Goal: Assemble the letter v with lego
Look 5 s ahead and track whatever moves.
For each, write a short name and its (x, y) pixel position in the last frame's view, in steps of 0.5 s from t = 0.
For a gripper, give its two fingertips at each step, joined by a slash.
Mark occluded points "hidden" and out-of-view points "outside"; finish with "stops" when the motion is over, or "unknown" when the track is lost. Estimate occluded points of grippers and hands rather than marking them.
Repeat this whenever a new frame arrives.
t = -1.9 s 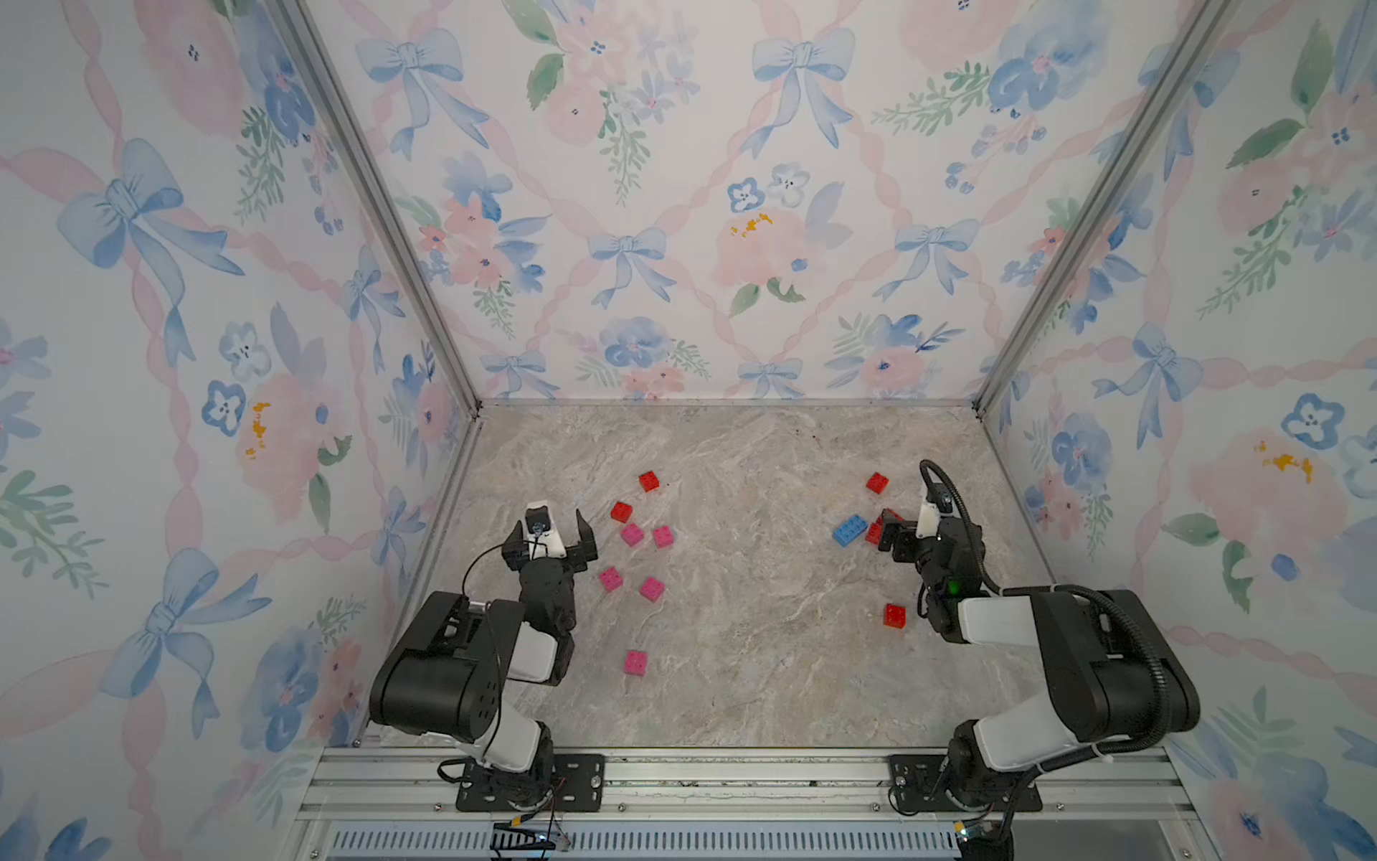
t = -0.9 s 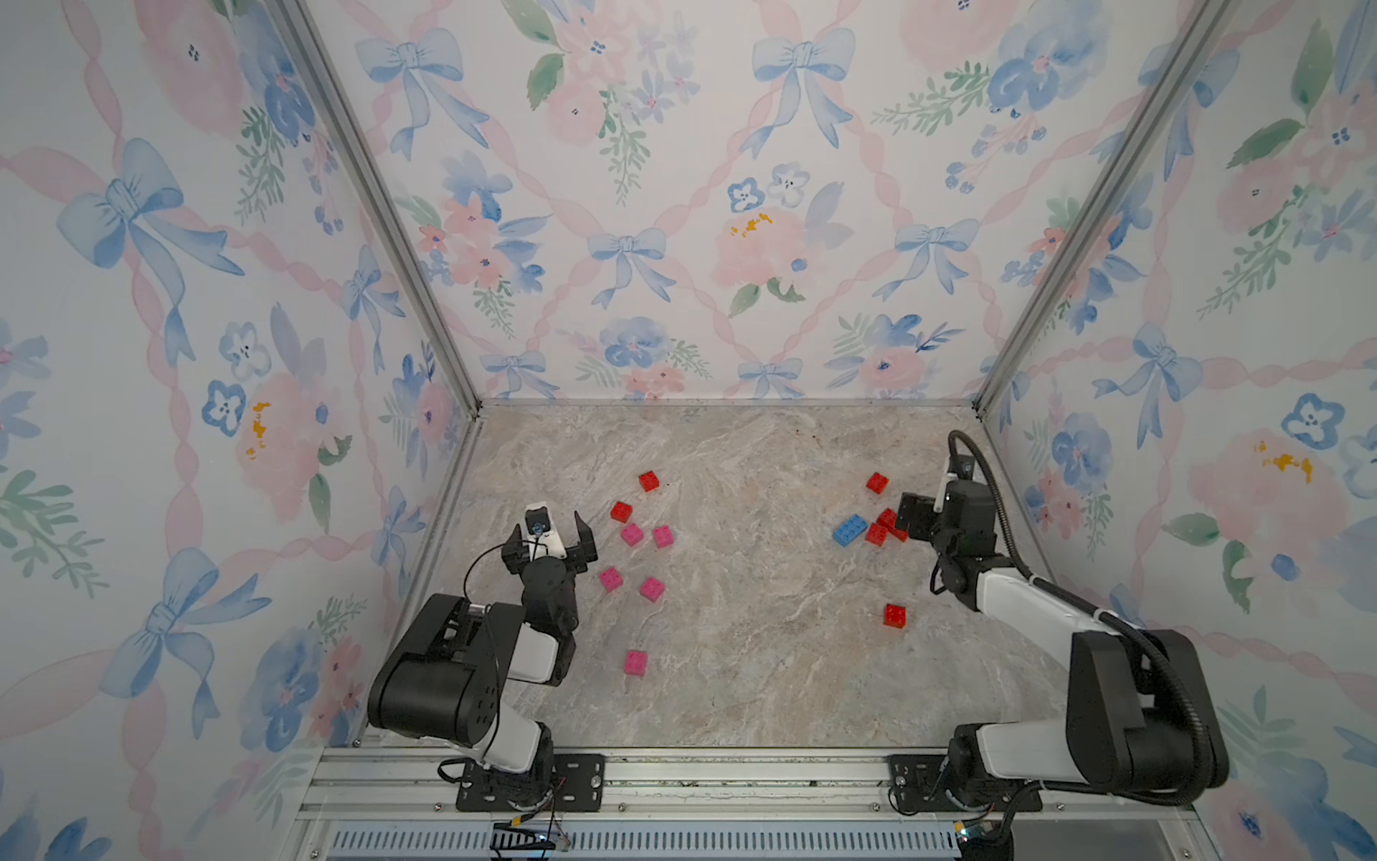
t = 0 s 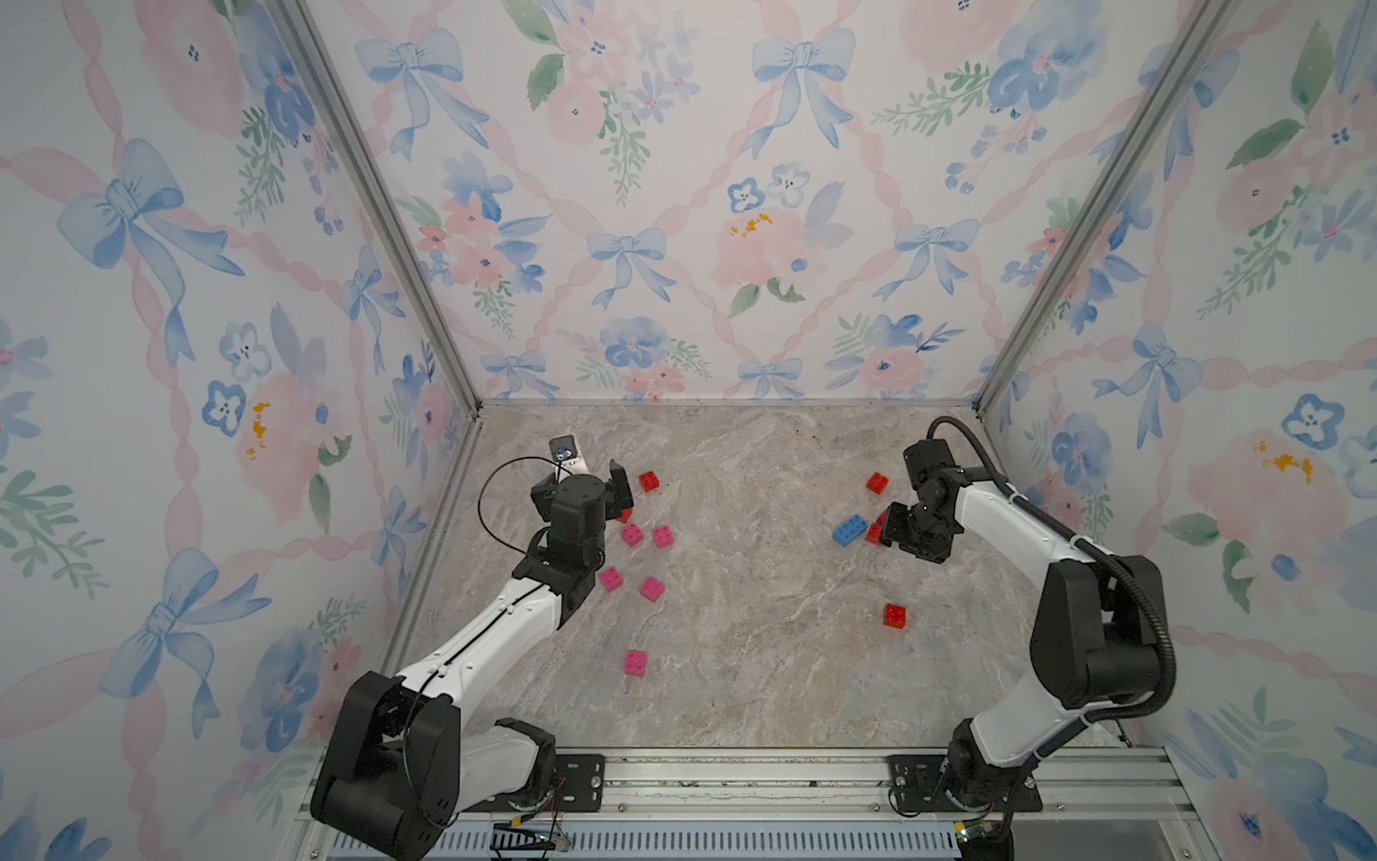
small red lego brick: (876, 532) (876, 532) (876, 532) (878, 536) hidden hidden hidden (775, 553) stops
robot's left gripper: (557, 474)/(612, 462) (559, 478)/(614, 466) (561, 479)/(616, 468) (561, 479)/(616, 468) (569, 480)/(623, 468) (568, 505)/(617, 485) (567, 509)/(616, 489) (571, 506)/(621, 488) (574, 506)/(624, 489) (582, 496)/(631, 481) (599, 455)/(647, 447)
robot's right gripper: (884, 543)/(916, 554) (875, 523)/(902, 536) (871, 519)/(895, 532) (868, 534)/(887, 544) (838, 532)/(855, 536) (769, 557)/(784, 558) (774, 533)/(825, 540) (881, 507)/(927, 531) (880, 518)/(918, 541) (881, 523)/(911, 538) (772, 546)/(805, 551)

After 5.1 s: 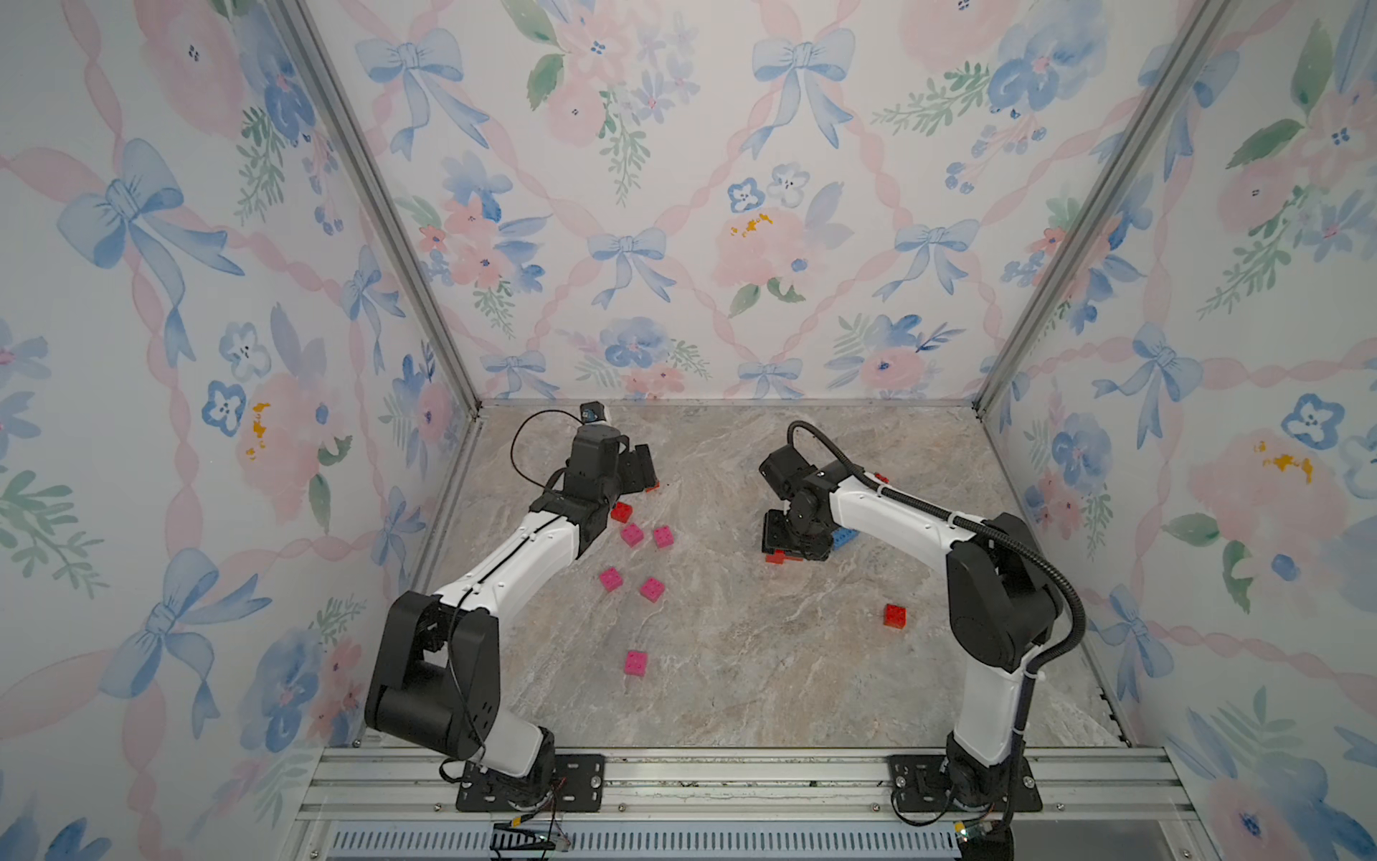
robot's right gripper: (769, 548)/(802, 553) (762, 539)/(795, 543) (761, 550)/(794, 554) (758, 549)/(791, 554) (749, 554)/(782, 556) (742, 553)/(785, 556) (869, 472)/(907, 488) (867, 477)/(892, 488) (880, 491)/(895, 495) (814, 587)/(831, 587) (792, 593)/(820, 595)

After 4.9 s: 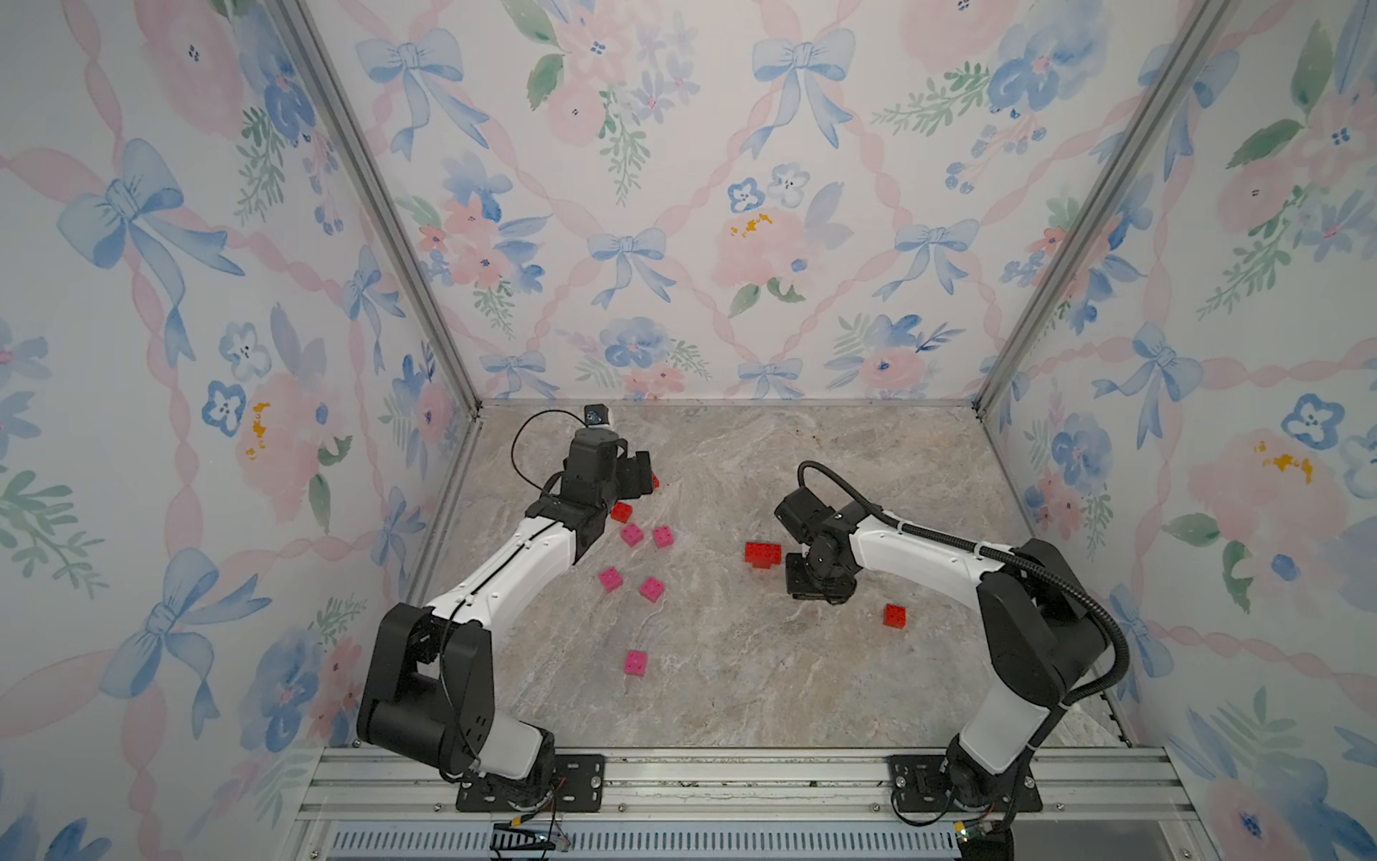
small red lego brick: (893, 616) (893, 616) (893, 616) (895, 618) (837, 622) (813, 620) (824, 596) (825, 583) (817, 585) stops
robot's right gripper: (797, 593)/(815, 594) (862, 583)/(895, 593) (886, 610)/(918, 619) (888, 616)/(906, 621) (832, 623)/(849, 624) (806, 621)/(823, 623) (824, 603)/(840, 603) (815, 582)/(831, 582) (810, 587)/(826, 586) (808, 588)/(824, 587) (800, 584)/(838, 582)

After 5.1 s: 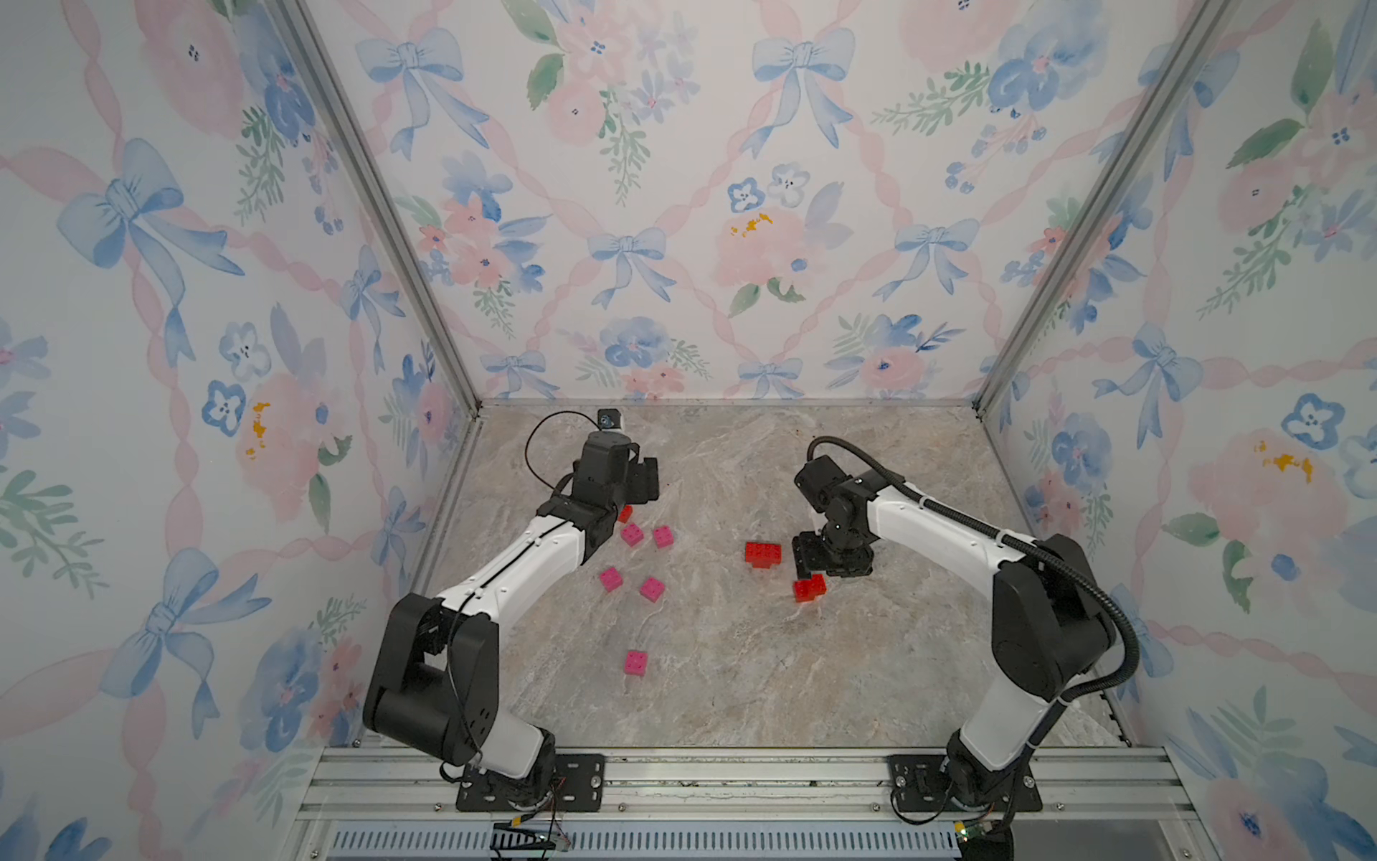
robot's left gripper: (603, 465)/(651, 465) (637, 467)/(677, 470) (637, 476)/(664, 470) (643, 479)/(657, 476) (704, 542)/(722, 541) (717, 614)/(734, 614) (699, 588)/(740, 586) (612, 499)/(651, 498) (600, 502)/(633, 508) stops
robot's right gripper: (801, 575)/(840, 574) (833, 569)/(873, 573) (845, 575)/(884, 580) (852, 577)/(891, 582) (867, 572)/(904, 581) stops

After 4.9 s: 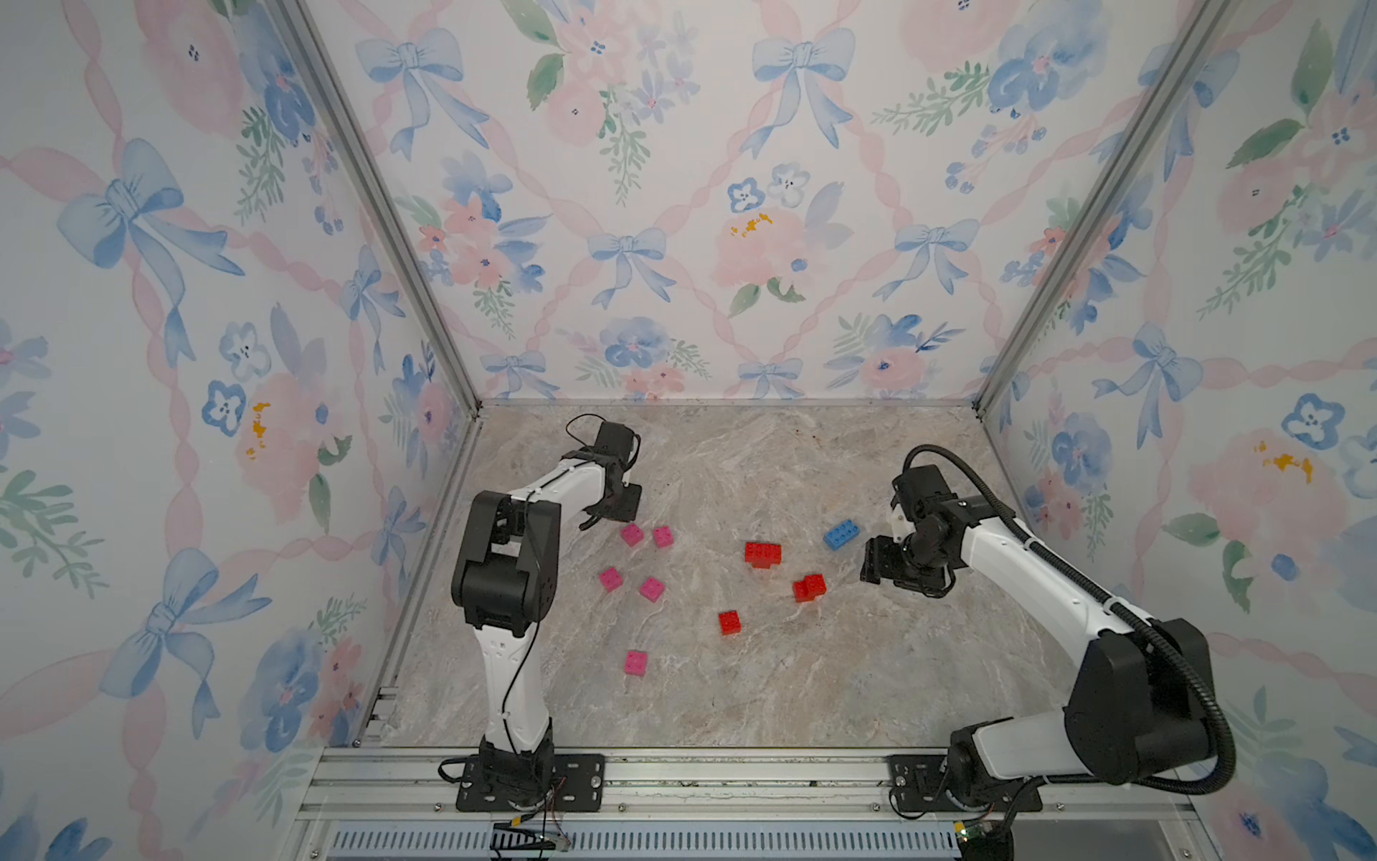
robot's left gripper: (609, 508)/(626, 511) (622, 497)/(638, 497) (706, 608)/(723, 606) (707, 627)/(725, 623) (711, 623)/(728, 618) (712, 606)/(729, 603) (706, 609)/(724, 607) (711, 612)/(728, 610) stops

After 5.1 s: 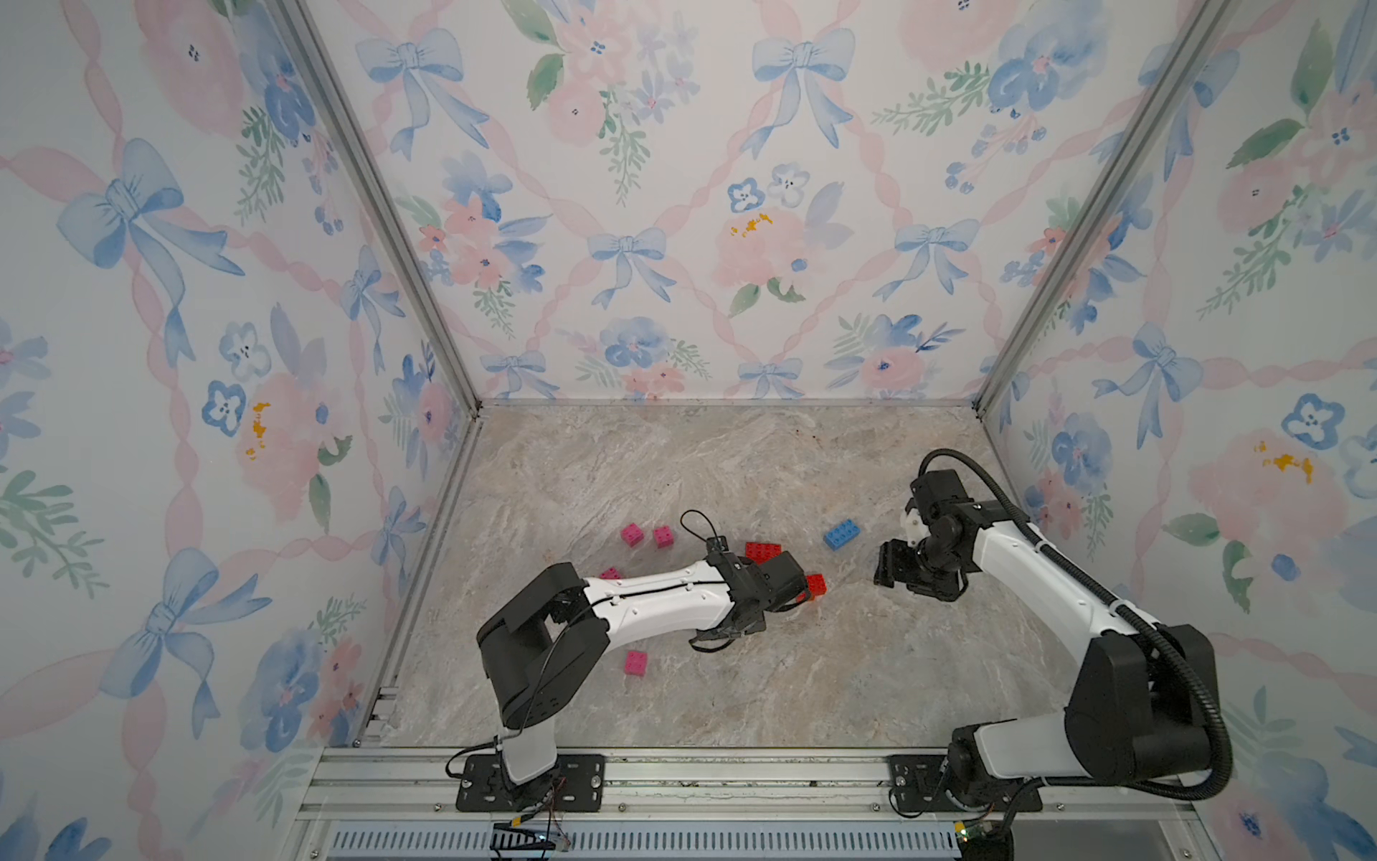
robot's left gripper: (715, 620)/(732, 617) (720, 619)/(737, 617) (718, 618)/(735, 618) (716, 619)/(733, 620) (724, 576)/(770, 582) (710, 522)/(737, 520) (703, 522)/(726, 519) (713, 507)/(735, 504) (727, 534)/(755, 530) (738, 554)/(762, 547) (748, 557)/(766, 551)
robot's right gripper: (877, 581)/(914, 589) (877, 580)/(914, 588) (877, 580)/(914, 588) (877, 580)/(915, 588) (832, 553)/(883, 550) (823, 545)/(847, 541) (815, 558)/(833, 553) (808, 567)/(827, 561) (812, 585)/(833, 579) (812, 587)/(845, 569) (802, 606)/(825, 585)

